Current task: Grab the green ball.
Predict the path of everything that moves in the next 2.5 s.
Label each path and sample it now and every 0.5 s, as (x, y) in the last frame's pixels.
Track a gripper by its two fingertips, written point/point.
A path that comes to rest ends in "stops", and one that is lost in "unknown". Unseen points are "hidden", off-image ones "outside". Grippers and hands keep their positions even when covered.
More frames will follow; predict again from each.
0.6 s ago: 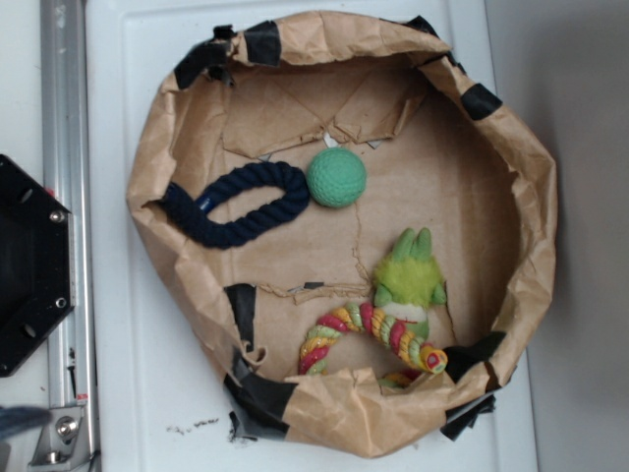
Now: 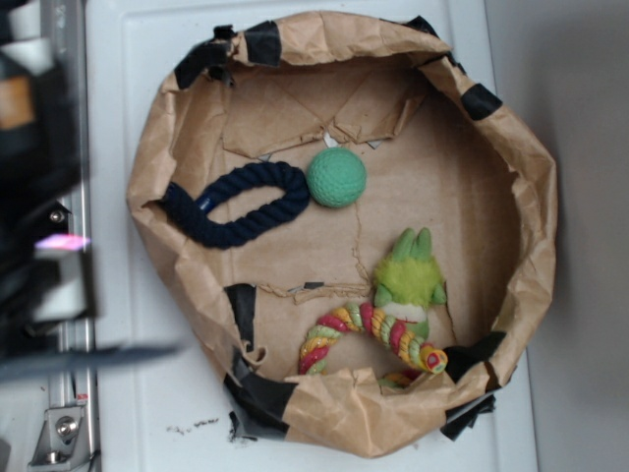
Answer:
robot's right gripper: (47, 126)/(55, 278) (315, 135)/(311, 239) (349, 157)/(340, 239) (341, 158)/(334, 214) (317, 136)/(321, 196) (307, 172)/(321, 235)

